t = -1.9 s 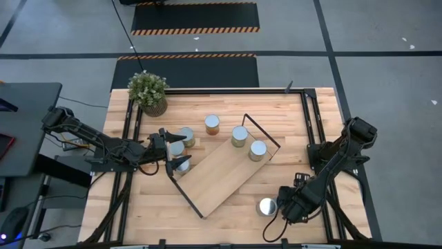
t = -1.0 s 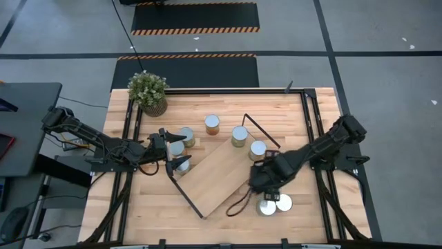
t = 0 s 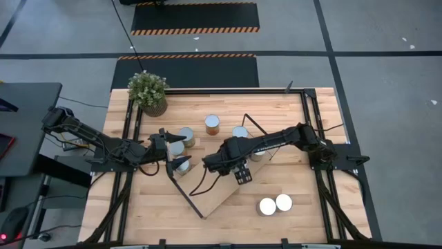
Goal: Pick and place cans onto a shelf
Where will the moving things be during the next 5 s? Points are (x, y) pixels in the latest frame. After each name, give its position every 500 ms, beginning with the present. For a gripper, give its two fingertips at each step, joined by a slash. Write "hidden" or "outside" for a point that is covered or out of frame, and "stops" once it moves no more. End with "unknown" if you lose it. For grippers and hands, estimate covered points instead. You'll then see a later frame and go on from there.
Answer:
silver-lidded can with teal label: (235, 164) (239, 164) (242, 161) stops
robot's left gripper: (186, 137)/(191, 155) (186, 137)/(191, 155) (186, 137)/(191, 155) (186, 137)/(191, 155) (181, 136)/(186, 155) (171, 129)/(177, 148) (164, 119)/(175, 131) (161, 122)/(174, 130) (167, 125)/(179, 132) (175, 127)/(186, 135) (178, 125)/(188, 135)
robot's right gripper: (241, 171)/(236, 155) (242, 173)/(235, 155) (227, 171)/(222, 153) (236, 164)/(231, 146) (220, 154)/(215, 136) (205, 138)/(202, 121) (206, 137)/(201, 121) (205, 145)/(198, 128) (211, 139)/(205, 123) (211, 143)/(206, 127) (201, 147)/(196, 131)

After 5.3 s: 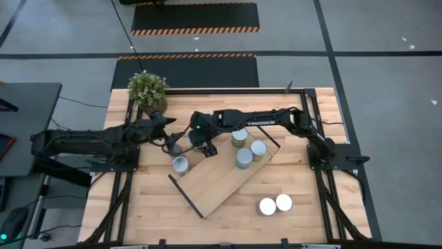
silver-lidded can with green label: (195, 140) (197, 141) (198, 142) (200, 141) (205, 142) (214, 145) (221, 148) (229, 147) stops
robot's right gripper: (198, 148)/(193, 132) (194, 147)/(190, 131) (198, 148)/(194, 132) (197, 148)/(194, 133) (198, 144)/(194, 130) (216, 156)/(210, 143) (220, 158)/(214, 144) (226, 158)/(219, 143) (225, 158)/(218, 142) (220, 157)/(213, 141) (211, 148)/(205, 132)

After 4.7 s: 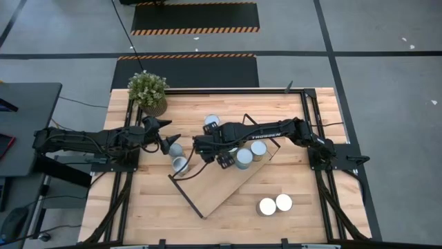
silver-lidded can with tan label: (176, 151) (176, 151) (176, 151) (176, 151) (176, 151) (180, 150) (186, 149) (192, 148) (195, 147) (195, 147) hidden
robot's left gripper: (172, 122)/(181, 134) (174, 124)/(181, 138) (161, 125)/(171, 136) (149, 142)/(160, 154) (150, 142)/(161, 154) (162, 137)/(171, 151) (176, 133)/(184, 148) (171, 126)/(181, 142) (169, 134)/(177, 150) (161, 131)/(169, 148) (162, 136)/(169, 153)
robot's right gripper: (218, 154)/(211, 139) (211, 147)/(204, 131) (203, 150)/(198, 133) (203, 149)/(200, 131) (200, 150)/(198, 132) (200, 149)/(198, 131) (202, 148)/(200, 130) (200, 150)/(199, 131) (191, 156)/(188, 137) (187, 150)/(185, 132) (187, 154)/(186, 137)

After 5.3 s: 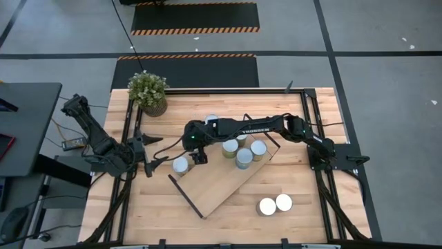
silver-lidded can with tan label: hidden hidden hidden hidden hidden (217, 161) (219, 162) (218, 163) (219, 164) (225, 168) (229, 169)
robot's right gripper: (189, 155)/(188, 139) (193, 156)/(192, 140) (195, 154)/(194, 140) (196, 154)/(193, 139) (210, 172)/(205, 157) (217, 172)/(214, 156) (217, 171)/(214, 154) (208, 172)/(205, 155) (204, 157)/(203, 140) (216, 163)/(214, 146) (200, 166)/(198, 148)

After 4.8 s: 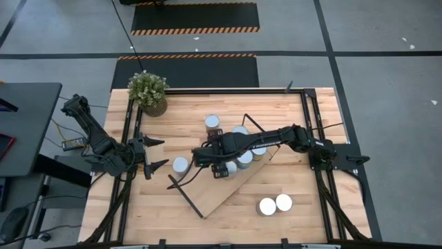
silver-lidded can with pale label: (181, 166) (181, 166) (181, 166) (181, 166) (181, 166) (181, 166) (181, 164) (191, 156) (204, 163) stops
robot's left gripper: (165, 142)/(169, 159) (167, 155)/(167, 172) (167, 144)/(172, 159) (164, 140)/(170, 155) stops
robot's right gripper: (214, 162)/(212, 145) (190, 170)/(186, 152) (180, 168)/(176, 150) (182, 172)/(178, 155) (183, 174)/(179, 156) (184, 173)/(180, 156) (182, 170)/(179, 156) (192, 163)/(188, 148) (207, 172)/(203, 158) (213, 173)/(210, 155) (201, 172)/(198, 152)

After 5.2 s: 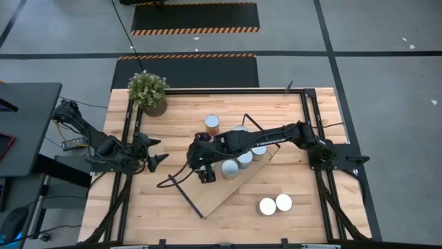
silver-lidded can with pale label: (204, 165) (207, 163) (214, 158) (216, 156) stops
robot's right gripper: (195, 171)/(192, 151) (195, 171)/(192, 152) (202, 168)/(199, 150) (201, 162)/(200, 143) (200, 159)/(199, 141) (206, 159)/(205, 141) (201, 161)/(201, 143) (210, 190)/(207, 171) (235, 204)/(238, 185) (247, 212)/(254, 193) (253, 213)/(259, 194)

